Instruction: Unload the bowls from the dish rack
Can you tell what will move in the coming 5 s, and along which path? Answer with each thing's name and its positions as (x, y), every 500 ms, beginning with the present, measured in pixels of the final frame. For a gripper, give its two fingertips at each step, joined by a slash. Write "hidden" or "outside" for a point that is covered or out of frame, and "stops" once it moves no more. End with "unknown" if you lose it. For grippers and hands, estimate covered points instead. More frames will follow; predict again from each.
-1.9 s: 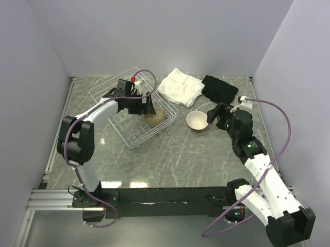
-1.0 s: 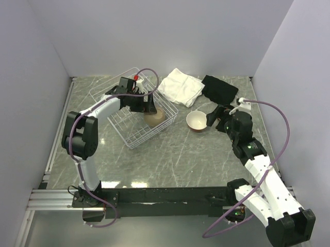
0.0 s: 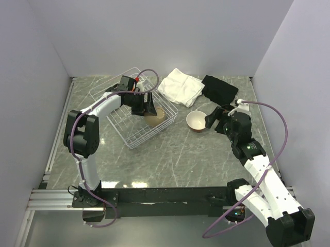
tan bowl: (155, 117) (155, 117) (156, 117) (157, 117) (158, 115) (157, 111) (160, 111) (166, 116) (175, 124) (179, 128) (179, 131)
robot's left gripper: (146, 116)/(157, 115) (146, 116)/(158, 113) (148, 116)/(160, 114) (149, 116)/(160, 114) (150, 113)/(161, 112) (147, 104)/(159, 110) (151, 110)/(160, 121) (160, 112)/(166, 124) (173, 123)/(175, 133) (177, 128)/(179, 137) (179, 131)/(179, 141)
robot's right gripper: (207, 117)/(222, 121) (207, 119)/(223, 123) (207, 120)/(223, 124) (207, 120)/(223, 124) (207, 120)/(223, 124) (207, 117)/(222, 122) (204, 110)/(220, 115) (199, 112)/(215, 117) (194, 113)/(210, 117) (187, 124)/(202, 127) (187, 134)/(195, 134)

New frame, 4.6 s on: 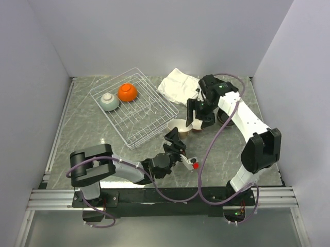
tan bowl: (179, 129) (179, 131) (179, 133) (188, 131) (197, 120) (201, 115) (199, 117) stops
robot's left gripper: (178, 128)/(179, 137) (179, 132)/(179, 141) (181, 134)/(181, 143) (179, 130)/(182, 143) (181, 134)/(188, 150) (181, 143)/(189, 160) (180, 146)/(188, 162) (178, 146)/(187, 161) (176, 146)/(186, 160) (175, 144)/(184, 159) (176, 142)/(185, 156)
robot's right gripper: (187, 126)/(201, 128) (187, 135)/(195, 134) (190, 134)/(190, 134) (199, 131)/(199, 131) (209, 123)/(210, 123) (211, 118)/(212, 118) (208, 120)/(209, 120) stops

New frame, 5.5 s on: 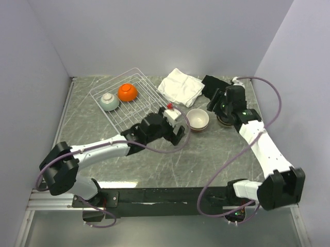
pale green bowl: (109, 102) (109, 102) hidden hidden hidden hidden (110, 101) (112, 99) hidden hidden (132, 92)
robot's left gripper: (172, 121)/(185, 134) (124, 90)/(142, 96) (107, 90)/(122, 98) (107, 93)/(121, 101) (107, 97)/(121, 105) (106, 97)/(118, 105) (108, 97)/(118, 104) (112, 98)/(122, 104) (114, 91)/(125, 96) (114, 87)/(127, 90) (125, 88)/(138, 87)
robot's right gripper: (208, 106)/(219, 110) (217, 103)/(234, 107) (217, 107)/(235, 111) (215, 111)/(233, 113) (213, 113)/(231, 115) (213, 113)/(231, 115) (211, 114)/(229, 115) (211, 114)/(228, 115) (210, 114)/(228, 115) (207, 115)/(224, 116) (197, 115)/(212, 116)

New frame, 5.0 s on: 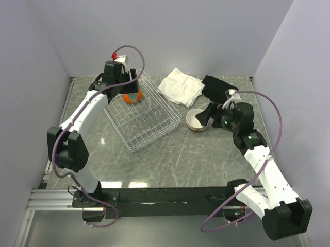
pale green bowl: (132, 92) (157, 97) (175, 105) (180, 108) (190, 116) (216, 127) (228, 138) stops
robot's left gripper: (127, 88)/(140, 87) (148, 96)/(156, 92) (165, 103)/(171, 100) (171, 106)/(176, 103) (155, 102)/(168, 104) (118, 101)/(136, 105) (113, 102)/(132, 107) (112, 101)/(131, 106) (117, 101)/(135, 107) (124, 89)/(141, 96) (127, 90)/(139, 102)
robot's right gripper: (197, 115)/(211, 115) (189, 111)/(200, 113) (182, 109)/(189, 113) (182, 111)/(182, 111) (196, 119)/(197, 119) (226, 134)/(227, 134) (232, 148)/(233, 149) (232, 146)/(234, 150) (233, 134)/(242, 149) (228, 124)/(241, 135) (225, 123)/(239, 133)

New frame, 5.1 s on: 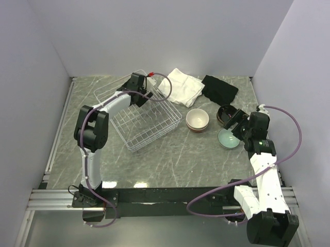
orange bowl with white inside: hidden hidden (133, 94) (132, 93) (131, 93) (130, 93) hidden (131, 91) (131, 84) (141, 91) (156, 101)
robot's left gripper: (128, 89)/(139, 101) (128, 90)/(137, 103) (128, 89)/(136, 102) (128, 91)/(136, 104) (129, 91)/(135, 102) (129, 92)/(135, 101) (130, 91)/(138, 100) (128, 90)/(138, 95) (125, 83)/(136, 83) (135, 94)/(142, 91) (149, 103)/(153, 101)
robot's right gripper: (225, 123)/(239, 133) (223, 123)/(237, 133) (221, 123)/(235, 132) (220, 123)/(233, 133) (219, 124)/(232, 133) (218, 122)/(231, 132) (217, 122)/(229, 131) (208, 121)/(220, 127) (193, 119)/(205, 122) (180, 114)/(191, 116) (170, 107)/(179, 110)

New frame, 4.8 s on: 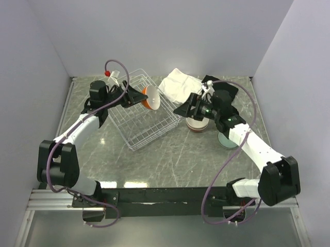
orange bowl with white inside: (151, 98) (162, 104) (166, 108) (192, 115) (220, 124) (226, 132) (229, 137) stops
robot's left gripper: (142, 100)/(147, 97) (153, 106)/(157, 104) (157, 109)/(160, 106) (140, 103)/(153, 104) (117, 113)/(135, 117) (113, 109)/(132, 114) (113, 109)/(132, 115) (118, 111)/(137, 116) (107, 116)/(127, 117) (87, 128)/(106, 126) (71, 139)/(86, 133)
robot's right gripper: (174, 111)/(184, 114) (168, 106)/(175, 110) (172, 110)/(172, 110) (194, 114)/(194, 115) (230, 133)/(231, 133) (238, 144)/(238, 145) (234, 140)/(240, 147) (237, 130)/(249, 144) (230, 117)/(247, 127) (241, 133)/(259, 139) (247, 145)/(265, 150)

